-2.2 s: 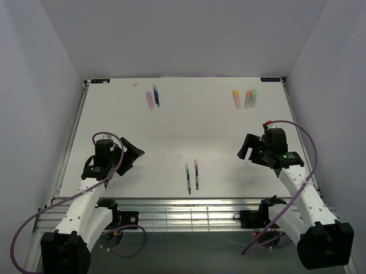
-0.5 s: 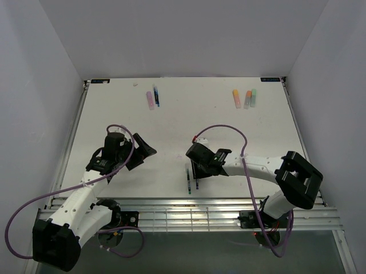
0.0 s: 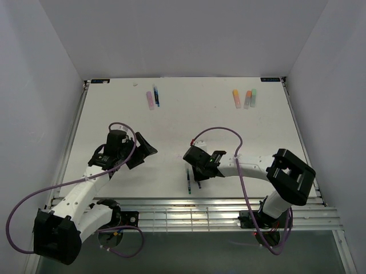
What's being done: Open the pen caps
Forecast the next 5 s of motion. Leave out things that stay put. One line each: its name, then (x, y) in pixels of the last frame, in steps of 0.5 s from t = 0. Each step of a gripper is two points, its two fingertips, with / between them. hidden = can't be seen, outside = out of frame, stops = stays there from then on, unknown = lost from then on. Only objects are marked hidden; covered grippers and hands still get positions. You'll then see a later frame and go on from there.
purple pen: (197, 176) (196, 171) (189, 167) (189, 166) (190, 165) (192, 165) (196, 163) (205, 173) (220, 164) (231, 153) (235, 152)
clear cap of purple pen: hidden (189, 156) (183, 153) (184, 152) (186, 151) (189, 150) (193, 148) (189, 132) (200, 127) (217, 129) (224, 132)
robot's left gripper: (144, 160)/(157, 151) (166, 152)/(175, 146) (180, 154)/(188, 150) (186, 152)/(187, 151) (187, 153)/(188, 153) (188, 150)/(189, 149) (194, 146)/(196, 146) (187, 131)/(188, 130) (199, 127)/(200, 126) (220, 126)/(221, 126) (227, 137)/(228, 137)
robot's right gripper: (197, 177)/(197, 177) (196, 172)/(196, 172) (190, 168)/(190, 168) (189, 167)/(189, 166) (187, 167)/(192, 165) (188, 164)/(188, 164) (193, 162)/(194, 162) (202, 176)/(202, 175) (220, 163)/(221, 163) (231, 153)/(231, 153) (232, 155)/(233, 155)

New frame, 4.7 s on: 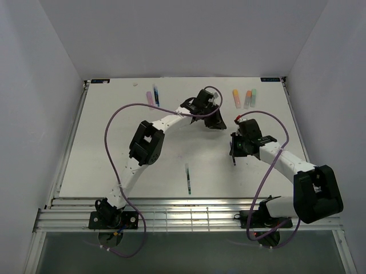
purple pen: (233, 154) (236, 150) (239, 145) (235, 143) (234, 140) (234, 147) (233, 154) (232, 159) stops
clear cap of purple pen: (223, 129) (225, 134) (226, 138) (228, 138) (231, 136) stops
green pen: (188, 182) (188, 182) (188, 182) (188, 182) (188, 182) (188, 182) (188, 182) (188, 182) (189, 182) (189, 182) (197, 183)
clear cap of green pen: (187, 167) (187, 167) (187, 167) (187, 167) (187, 167) (187, 167) (187, 167) (187, 167) (188, 167) (189, 167) (198, 168)
robot's left gripper: (224, 129)/(226, 128) (226, 138)/(228, 137) (226, 138)/(227, 137) (224, 138)/(230, 136) (217, 138)/(224, 135) (206, 141)/(214, 139) (194, 142)/(201, 141) (183, 155)/(188, 154) (181, 159)/(188, 158) (180, 169)/(187, 168) (182, 168)/(189, 167)
robot's right gripper: (231, 154)/(232, 154) (233, 157)/(234, 157) (237, 146)/(238, 146) (234, 143)/(235, 143) (233, 141)/(234, 141) (238, 153)/(238, 153) (234, 159)/(235, 159) (230, 156)/(235, 157) (231, 158)/(238, 158) (227, 159)/(236, 158) (225, 161)/(234, 160)

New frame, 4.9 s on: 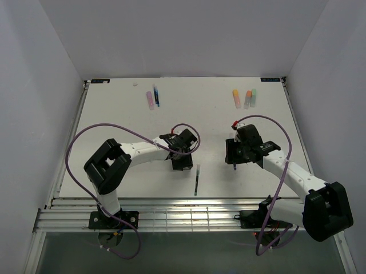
green pen: (197, 183) (197, 183) (197, 183) (197, 183) (198, 182) (204, 177) (209, 165) (213, 161) (214, 163) (216, 160) (218, 163)
clear cap of green pen: (198, 168) (198, 168) (198, 168) (198, 169) (200, 168) (205, 163) (210, 151) (213, 147) (212, 149) (215, 147) (213, 134)
robot's left gripper: (182, 168)/(190, 167) (184, 167)/(195, 166) (189, 168)/(201, 168) (194, 167)/(200, 167) (198, 168)/(200, 168) (206, 161)/(208, 161) (209, 145)/(211, 145) (214, 145)/(216, 145) (211, 148)/(217, 147) (214, 149)/(214, 149) (218, 135)/(218, 135)
robot's right gripper: (226, 161)/(235, 160) (219, 162)/(227, 162) (221, 162)/(230, 161) (223, 162)/(231, 161) (223, 164)/(231, 163) (216, 170)/(224, 168) (211, 171)/(218, 170) (209, 164)/(211, 164) (211, 166)/(211, 166) (211, 166)/(211, 166) (216, 166)/(217, 166)

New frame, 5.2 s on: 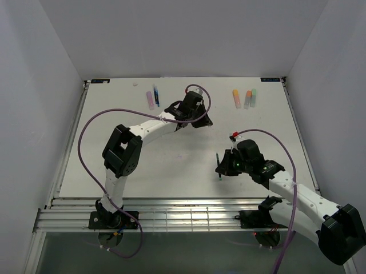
green pen: (219, 167) (226, 160) (227, 159) (225, 159) (223, 159) stops
clear cap of green pen: (210, 125) (214, 132) (218, 136) (218, 137) (216, 137) (217, 138) (218, 139) (220, 138) stops
robot's left gripper: (211, 124)/(211, 124) (214, 135)/(215, 135) (220, 134)/(220, 134) (219, 135)/(219, 135) (217, 136)/(217, 135) (217, 137)/(217, 137) (218, 138)/(219, 138) (219, 137)/(224, 136) (211, 137)/(221, 135) (193, 119)/(208, 116) (193, 121)/(207, 117)
robot's right gripper: (217, 170)/(217, 170) (226, 161)/(227, 161) (228, 163)/(228, 163) (225, 162)/(226, 162) (222, 160)/(226, 160) (224, 146)/(231, 146) (238, 136)/(245, 137) (239, 137)/(246, 138) (238, 136)/(245, 137) (228, 99)/(241, 100) (228, 96)/(239, 96)

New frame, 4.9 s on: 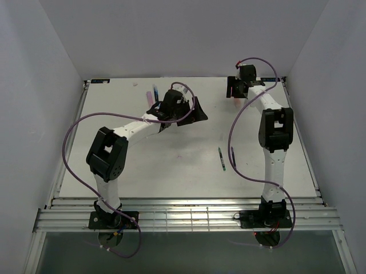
light orange highlighter: (237, 99) (237, 99) (237, 99) (233, 100) (221, 120) (212, 144) (208, 141) (206, 141) (204, 142) (204, 141) (207, 148)
yellow-orange highlighter cap: hidden hidden hidden (231, 93) (218, 112) (207, 135) (204, 132) (202, 133) (201, 133) (202, 133) (201, 129)
robot's left gripper: (192, 121)/(206, 118) (194, 120)/(207, 116) (194, 121)/(207, 117) (193, 122)/(206, 118) (187, 124)/(200, 119) (189, 133)/(200, 127) (193, 137)/(201, 130) (196, 133)/(203, 126) (201, 133)/(205, 129) (202, 133)/(204, 131) (202, 126)/(204, 125)
robot's right gripper: (228, 96)/(238, 96) (229, 100)/(240, 100) (232, 103)/(240, 102) (231, 102)/(234, 102) (220, 115)/(224, 114) (210, 146)/(214, 146) (206, 144)/(210, 144) (204, 145)/(208, 145) (201, 143)/(204, 143) (200, 144)/(206, 143) (199, 152)/(202, 151)

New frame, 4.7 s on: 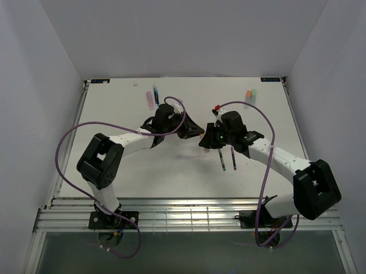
light orange highlighter: (204, 142) (208, 153) (213, 160) (216, 159) stops
yellow-orange highlighter cap: (202, 133) (201, 127) (202, 124) (207, 129) (208, 136) (209, 137) (212, 136) (213, 136) (213, 135) hidden (213, 135)
robot's left gripper: (202, 133)/(204, 131) (199, 118)/(201, 117) (204, 129)/(206, 128) (208, 129)/(211, 128) (208, 137)/(211, 136) (209, 138)/(213, 136) (207, 138)/(214, 135) (196, 139)/(204, 135) (193, 141)/(201, 137) (190, 139)/(199, 135) (189, 144)/(197, 140)
robot's right gripper: (200, 144)/(203, 144) (199, 170)/(203, 170) (211, 162)/(215, 161) (213, 162)/(217, 162) (213, 162)/(217, 162) (212, 163)/(216, 163) (212, 163)/(216, 163) (214, 161)/(219, 161) (214, 161)/(220, 160) (224, 106)/(233, 106) (240, 94)/(250, 97)

